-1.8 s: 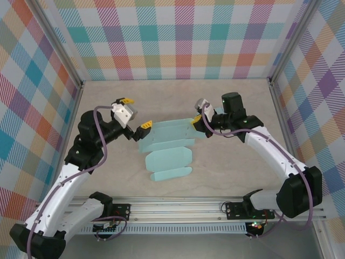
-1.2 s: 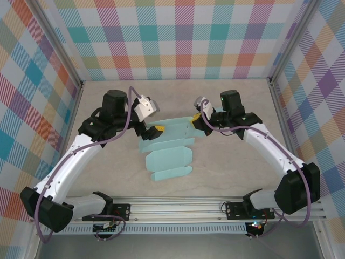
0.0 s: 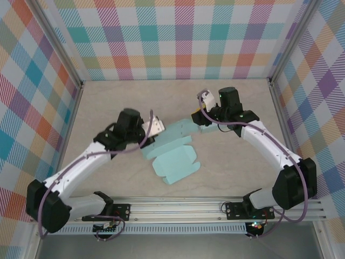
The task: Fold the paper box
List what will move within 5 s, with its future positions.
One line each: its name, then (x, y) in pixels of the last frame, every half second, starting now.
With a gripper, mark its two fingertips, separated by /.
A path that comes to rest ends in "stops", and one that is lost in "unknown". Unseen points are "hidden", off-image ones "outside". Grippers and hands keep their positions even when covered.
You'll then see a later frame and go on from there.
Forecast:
light blue paper box blank: (172, 148) (175, 149) (180, 147) (180, 146) (180, 145) (181, 142) (182, 140) (183, 140) (183, 140) (183, 141) (178, 149)
robot's left gripper: (157, 130)/(157, 131) (156, 138)/(157, 138) (166, 136)/(166, 136) (166, 134)/(166, 135) (166, 134)/(166, 135) (166, 133)/(168, 141) (161, 117)/(176, 132) (150, 111)/(168, 118) (166, 131)/(177, 143) (164, 135)/(167, 140) (162, 134)/(162, 134)
robot's right gripper: (192, 115)/(197, 111) (201, 116)/(210, 116) (195, 114)/(204, 114) (184, 118)/(193, 121) (183, 121)/(189, 124) (185, 123)/(185, 123) (184, 123)/(184, 123) (184, 122)/(184, 122) (184, 121)/(185, 122) (184, 122)/(185, 122) (186, 125)/(190, 127)

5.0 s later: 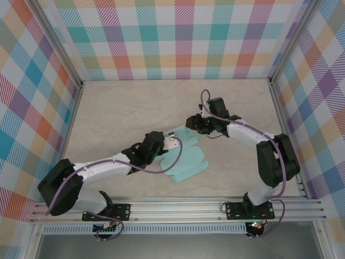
light blue paper box blank: (178, 149) (175, 145) (175, 145) (176, 146) (176, 147) (177, 149) (178, 151) (179, 151) (180, 152) (181, 153) (182, 158)
robot's left gripper: (162, 134)/(163, 134) (158, 132)/(158, 132) (156, 132)/(156, 132) (157, 132)/(157, 132) (156, 132)/(156, 132) (159, 134)/(159, 134) (163, 136)/(163, 136) (164, 137)/(164, 137) (165, 138)/(165, 138) stops
robot's right gripper: (185, 125)/(190, 127) (197, 139)/(204, 141) (191, 138)/(200, 140) (188, 136)/(196, 137) (186, 133)/(190, 134) (180, 135)/(182, 136) (183, 138)/(186, 139) (200, 135)/(205, 136) (205, 114)/(209, 115) (198, 125)/(200, 126) (197, 134)/(201, 135)

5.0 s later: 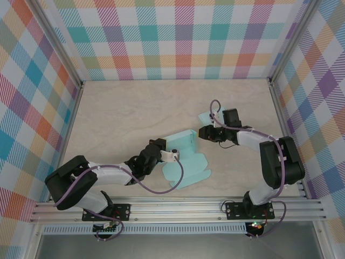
light blue paper box blank: (182, 158) (182, 158) (182, 157) (182, 154) (182, 152) (183, 152) stops
robot's left gripper: (165, 140)/(165, 140) (164, 139)/(164, 139) (164, 139)/(164, 139) (163, 138)/(163, 138) (166, 137)/(166, 137) (167, 137)/(167, 137) (166, 129)/(169, 141) (133, 119)/(155, 127) (132, 135)/(150, 127) (141, 138)/(161, 132) (138, 147)/(158, 142)
robot's right gripper: (197, 134)/(201, 136) (193, 139)/(198, 140) (191, 142)/(196, 141) (187, 142)/(194, 140) (188, 139)/(195, 136) (188, 135)/(195, 133) (192, 133)/(193, 132) (194, 131)/(195, 131) (196, 131)/(197, 131) (198, 134)/(199, 133) (197, 134)/(199, 134)

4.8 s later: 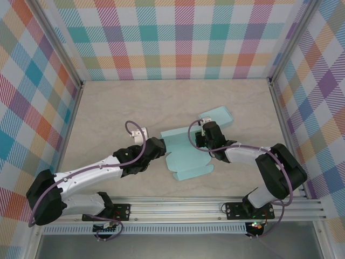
robot's left gripper: (139, 147)/(159, 142) (133, 146)/(151, 139) (135, 145)/(150, 136) (139, 144)/(155, 135) (139, 142)/(157, 135) (143, 144)/(161, 138) (147, 143)/(165, 137) (136, 158)/(149, 152) (160, 158)/(173, 155) (155, 159)/(172, 153) (159, 157)/(173, 152)

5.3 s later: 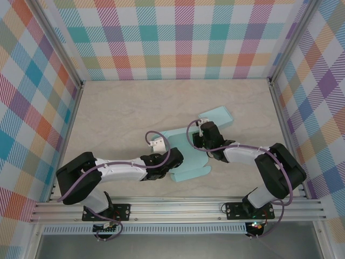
robot's left gripper: (162, 154)/(173, 150) (167, 148)/(177, 146) (169, 148)/(181, 147) (166, 148)/(179, 148) (120, 143)/(131, 138) (127, 150)/(139, 146) (145, 147)/(157, 145) (154, 146)/(167, 146) (154, 138)/(167, 139) (153, 135)/(167, 138) (156, 137)/(172, 139)

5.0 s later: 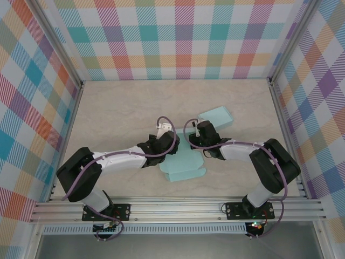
light blue paper box blank: (181, 154) (180, 155) (179, 155) (179, 155) (178, 155) (178, 154) (176, 152) (171, 151) (168, 152) (167, 153) (172, 159)
robot's left gripper: (156, 137)/(172, 139) (154, 136)/(173, 139) (153, 134)/(173, 136) (132, 147)/(146, 146) (145, 150)/(157, 151) (156, 145)/(165, 146) (156, 139)/(163, 139) (152, 136)/(152, 136) (142, 134)/(143, 134) (138, 137)/(150, 134) (137, 141)/(156, 136)
robot's right gripper: (191, 137)/(192, 137) (189, 139)/(190, 139) (189, 138)/(190, 138) (189, 138)/(190, 138) (188, 137)/(189, 137) (188, 137)/(189, 137) (188, 136)/(189, 135) (182, 136)/(183, 136) (173, 134)/(175, 134) (177, 138)/(179, 138) (183, 142)/(184, 142)

